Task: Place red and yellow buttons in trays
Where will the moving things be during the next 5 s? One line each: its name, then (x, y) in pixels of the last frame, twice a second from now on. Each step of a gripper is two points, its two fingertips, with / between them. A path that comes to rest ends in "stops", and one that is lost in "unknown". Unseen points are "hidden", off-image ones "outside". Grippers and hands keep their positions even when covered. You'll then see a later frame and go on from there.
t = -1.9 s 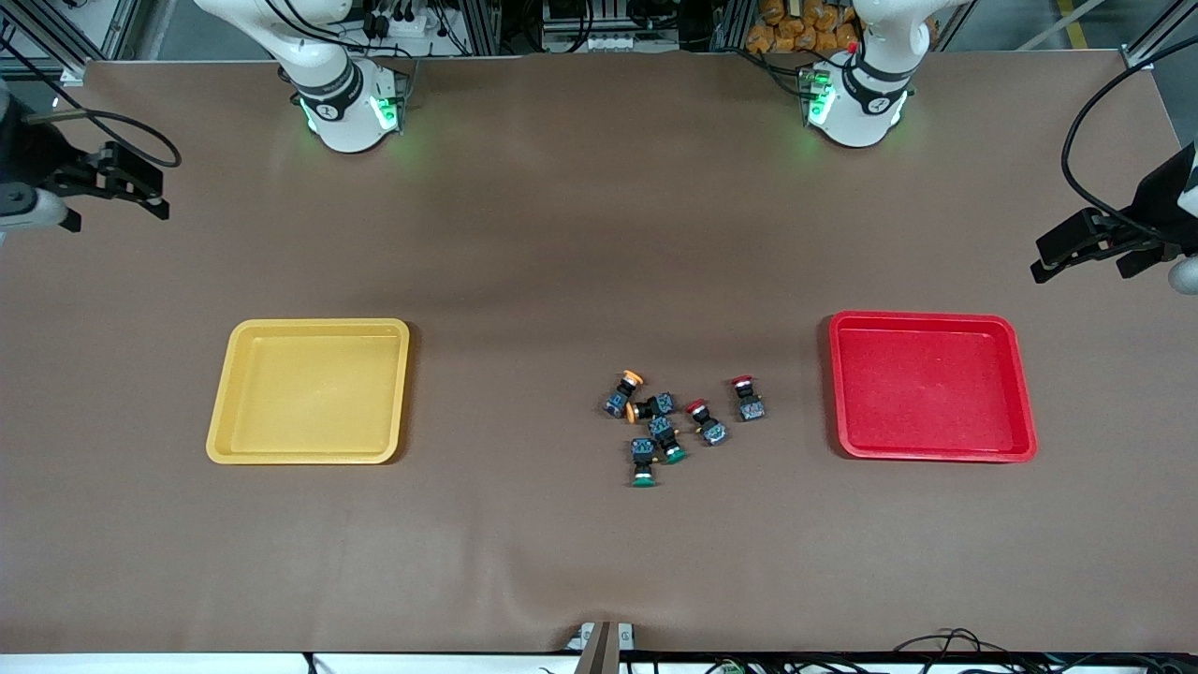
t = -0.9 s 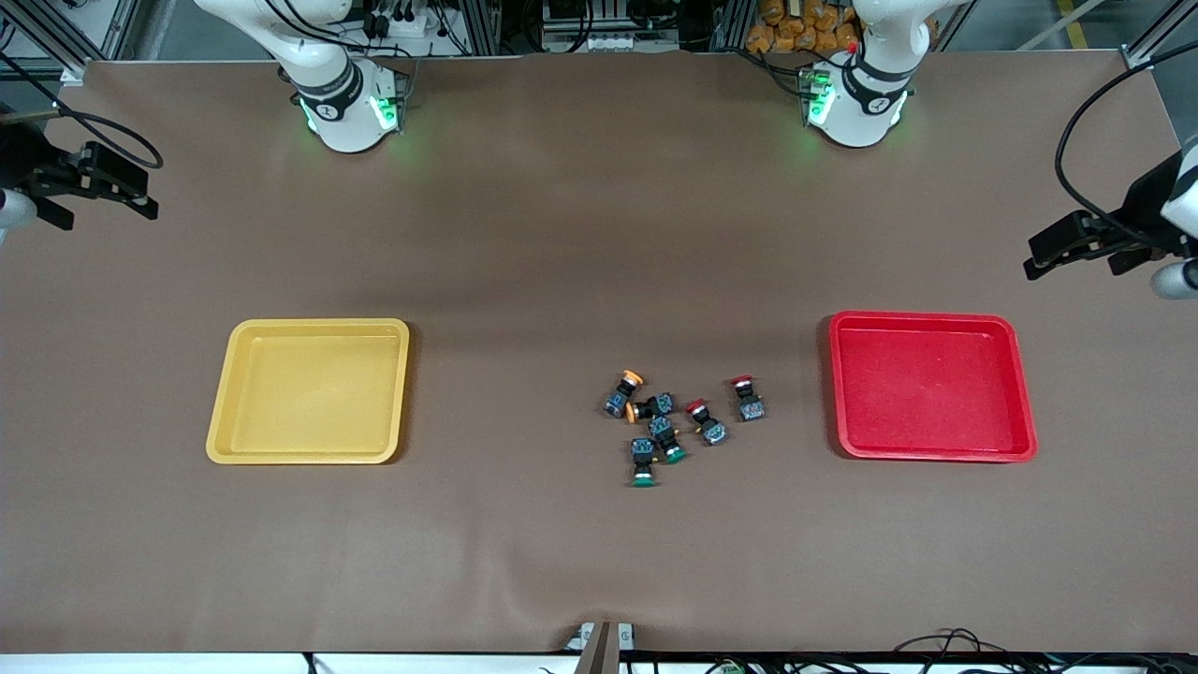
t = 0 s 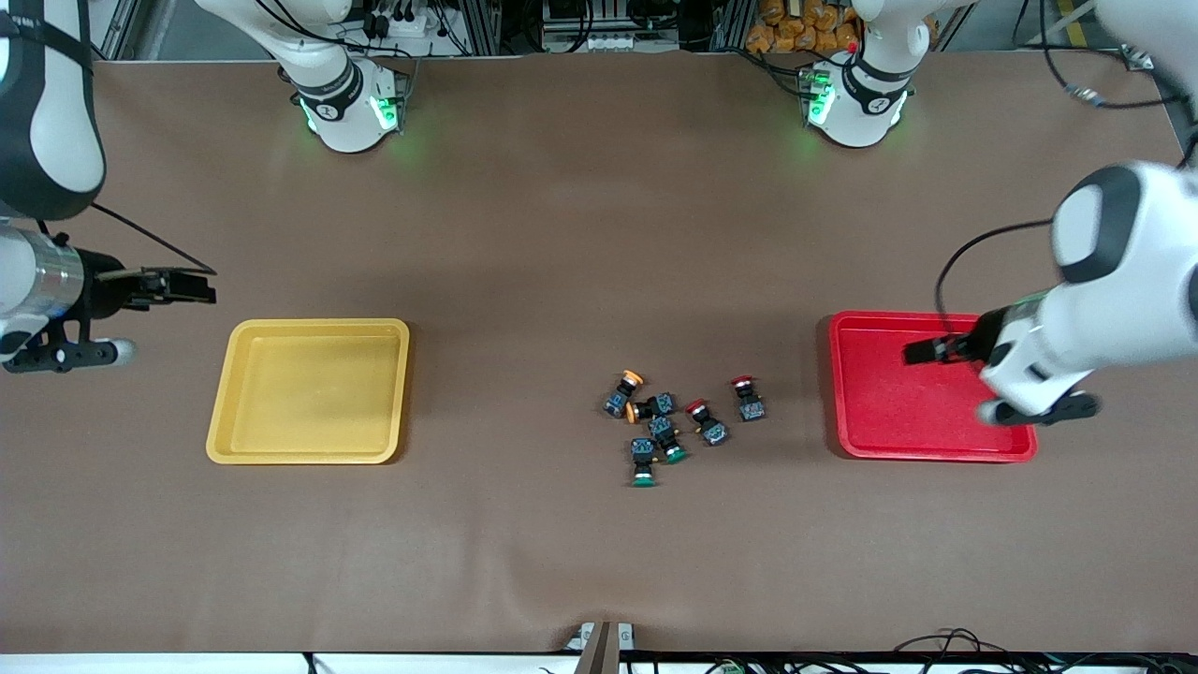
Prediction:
red push button: (747, 397) (747, 397) (747, 397) (752, 403) (758, 410) (780, 416) (867, 416) (930, 413) (960, 410) (962, 410) hidden
yellow push button: (623, 393) (623, 393) (623, 393) (623, 393) (623, 393) (623, 393) (623, 393) (623, 393) (623, 393) (606, 388) (528, 393)
robot's left gripper: (904, 360)/(962, 354) (803, 409)/(853, 396) (748, 419)/(795, 402) (732, 418)/(775, 400) (744, 418)/(765, 408) (773, 436)/(792, 426) (864, 433)/(885, 426) (931, 429)/(952, 425) (951, 427)/(973, 425) (935, 436)/(986, 436) (870, 438)/(922, 428)
robot's right gripper: (151, 305)/(212, 298) (169, 328)/(228, 322) (225, 333)/(279, 339) (303, 337)/(354, 356) (409, 345)/(453, 375) (512, 349)/(550, 383) (585, 353)/(623, 381) (602, 366)/(641, 390) (614, 377)/(645, 394) (607, 383)/(621, 392) (535, 379)/(551, 389)

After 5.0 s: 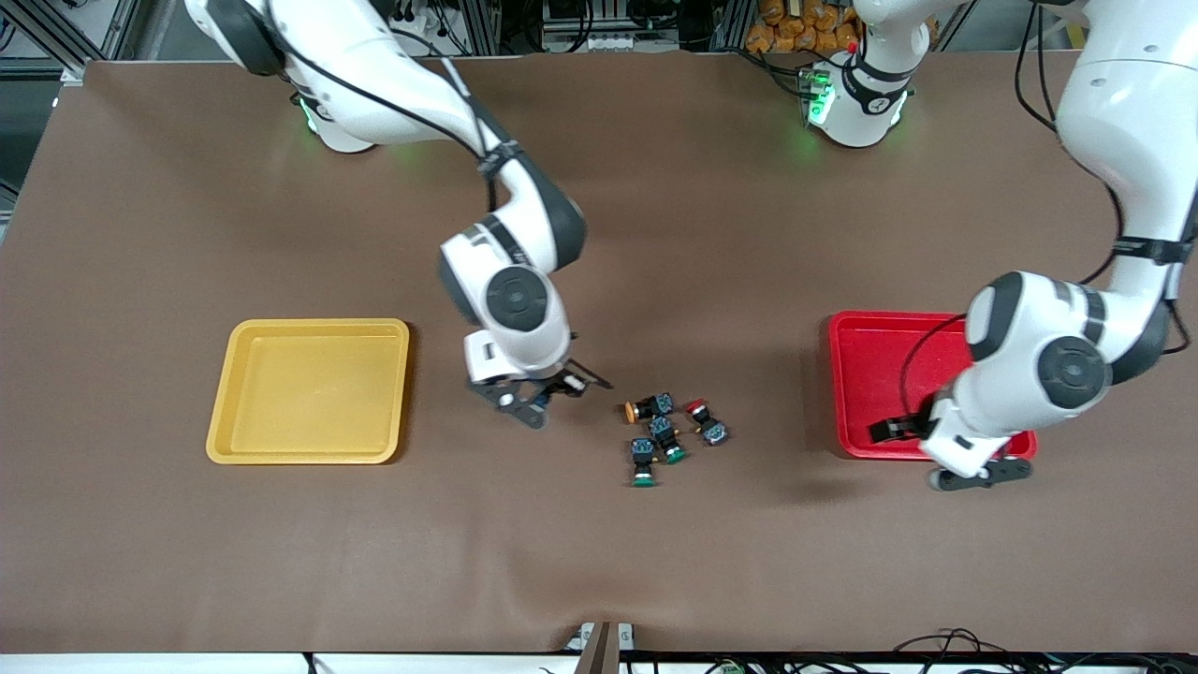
red push button: (708, 423) (708, 423) (708, 423) (708, 423) (706, 422) (724, 425) (777, 419) (846, 408) (900, 403) (914, 408) (912, 410)
yellow push button: (537, 393) (431, 397) (343, 390) (296, 373) (277, 382) (275, 384) hidden hidden hidden (275, 384) (275, 384)
robot's left gripper: (878, 439)/(931, 430) (777, 432)/(823, 409) (709, 445)/(749, 418) (690, 437)/(729, 412) (698, 434)/(719, 420) (714, 442)/(732, 429) (775, 432)/(796, 421) (842, 414)/(864, 408) (892, 411)/(915, 408) (905, 418)/(930, 415) (900, 424)/(947, 419)
robot's right gripper: (543, 379)/(559, 388) (432, 394)/(450, 401) (333, 369)/(352, 372) (292, 356)/(309, 356) (263, 374)/(279, 372) (265, 378)/(293, 376) (249, 367)/(295, 364) (322, 363)/(366, 379) (416, 380)/(455, 411) (526, 399)/(559, 436) (595, 400)/(626, 436)

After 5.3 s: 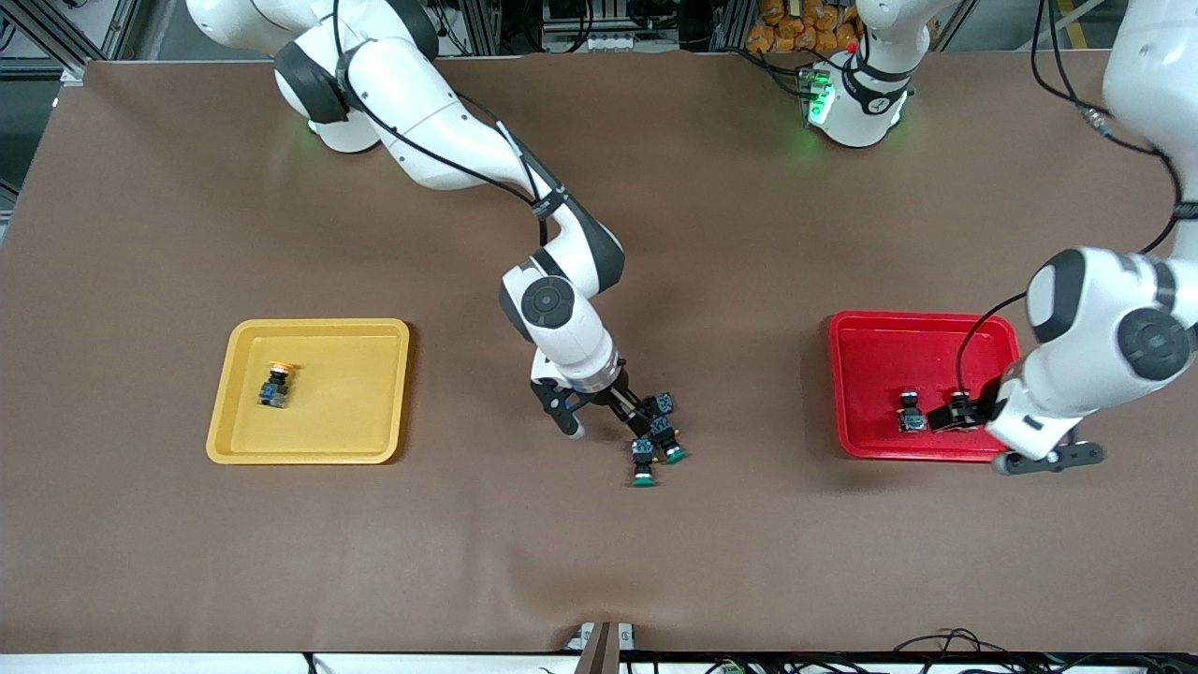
yellow push button: (650, 408) (647, 404) (626, 402) (568, 405) (475, 401) (373, 388) (349, 380) stops
robot's left gripper: (934, 428)/(989, 421) (968, 383)/(1031, 376) (1005, 344)/(1075, 335) (1028, 306)/(1104, 301) (1028, 300)/(1103, 295) (1026, 291)/(1104, 285) (1021, 292)/(1098, 286) (1048, 297)/(1127, 290) stops
robot's right gripper: (611, 398)/(640, 432) (622, 390)/(648, 418) (618, 401)/(633, 415) (555, 405)/(572, 420) (450, 411)/(472, 422) (350, 405)/(372, 408) (339, 394)/(360, 393) (322, 393)/(342, 392) (308, 398)/(350, 395) (281, 437)/(331, 431) (217, 445)/(277, 434)

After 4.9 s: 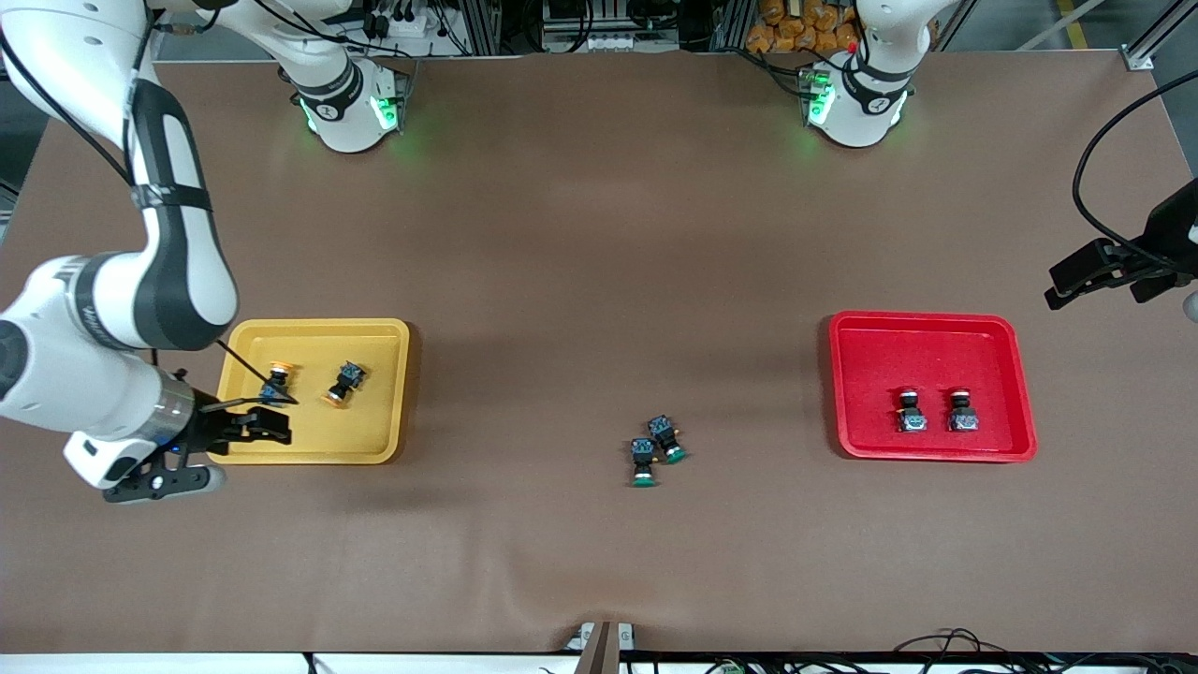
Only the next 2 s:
robot's right gripper: (229, 448)/(287, 439) (167, 400)/(234, 386) (91, 304)/(169, 290) (73, 238)/(154, 229) (84, 204)/(163, 196)

